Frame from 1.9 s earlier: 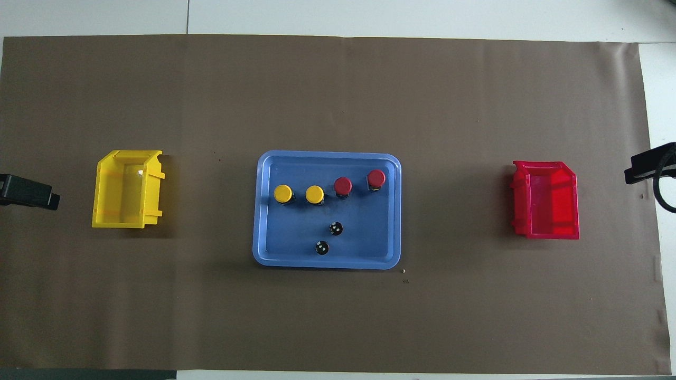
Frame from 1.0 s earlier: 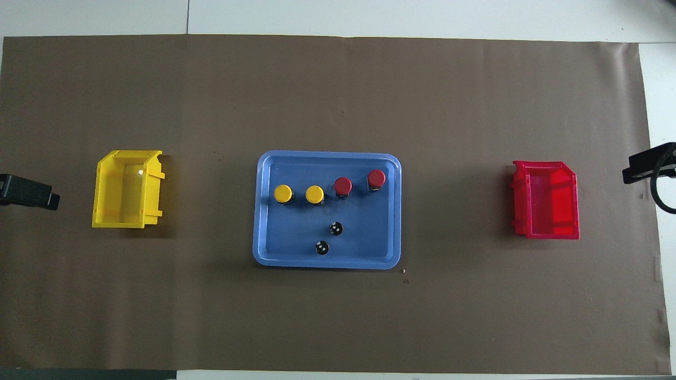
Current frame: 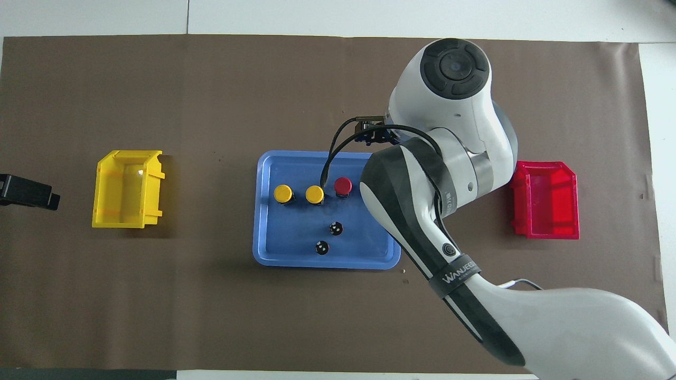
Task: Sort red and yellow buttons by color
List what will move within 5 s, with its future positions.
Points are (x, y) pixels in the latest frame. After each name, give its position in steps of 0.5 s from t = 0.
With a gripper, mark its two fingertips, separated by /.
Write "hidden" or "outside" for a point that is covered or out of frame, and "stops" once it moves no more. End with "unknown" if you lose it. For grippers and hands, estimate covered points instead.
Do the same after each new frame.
red button: hidden (376, 179) hidden hidden hidden (558, 187) (550, 202) (548, 213) (547, 218) hidden (546, 220)
yellow button: (283, 194) (283, 194) (283, 194) (283, 194) (283, 194) (283, 194) (282, 194) (273, 190) (176, 177) (111, 177) (119, 197)
robot's left gripper: (51, 201)/outside (51, 201)/outside (50, 194)/outside (65, 182)/(6, 180) (228, 180)/(180, 183) (288, 183)/(251, 187) (294, 190)/(264, 194) (282, 186)/(265, 190) (180, 169)/(159, 171) (99, 171)/(79, 169) (120, 195)/(102, 193)
robot's right gripper: (412, 143)/(369, 141) (399, 165)/(359, 165) (393, 177)/(359, 178) (385, 178)/(366, 178) (444, 153)/(424, 154) (591, 182)/(571, 185) (564, 199)/(547, 202) (562, 210)/(546, 213) (571, 210)/(540, 215) (516, 157)/(470, 163) (385, 178)/(351, 178)

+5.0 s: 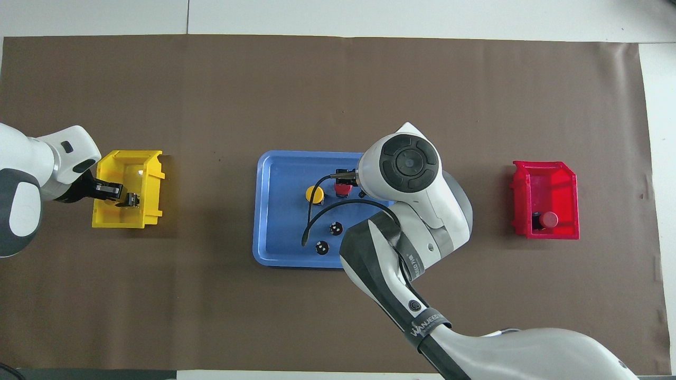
red button: (342, 187) hidden hidden hidden hidden (549, 175) (550, 185) (546, 192) (542, 199) stops
yellow button: (315, 195) (315, 195) (315, 195) (315, 195) (315, 195) (315, 195) hidden hidden hidden (217, 158) (121, 145)
robot's left gripper: (121, 196)/(103, 193) (123, 201)/(106, 199) (124, 201)/(103, 198) (118, 194)/(90, 190) (175, 176)/(130, 173) (289, 185)/(249, 189) (329, 188)/(291, 194) (322, 189)/(298, 193) (317, 184)/(301, 190) (199, 137)/(179, 140) (107, 131)/(87, 134)
robot's right gripper: (384, 178)/(350, 178) (364, 184)/(331, 183) (363, 182)/(332, 182) (360, 182)/(334, 182) (364, 179)/(347, 179) (541, 156)/(520, 160) (568, 174)/(549, 178) (562, 183)/(545, 187) (563, 184)/(537, 191) (587, 173)/(541, 180) outside/(633, 196)

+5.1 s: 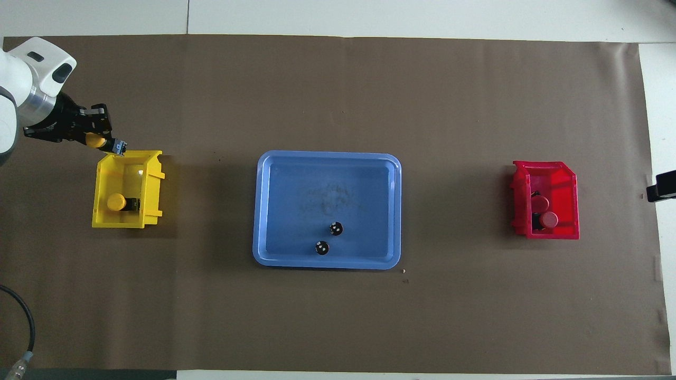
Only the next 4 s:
yellow button: (103, 142) (113, 159) (121, 175) stops
robot's left gripper: (105, 133)/(85, 137) (115, 151)/(96, 156) (121, 167)/(104, 173) (128, 168)/(110, 173) (125, 162)/(105, 169) (114, 155)/(91, 162) (96, 138)/(47, 147) (80, 149)/(22, 153) (37, 159)/outside
robot's right gripper: outside/(650, 195) outside/(659, 185) outside/(659, 187) outside/(646, 187) stops

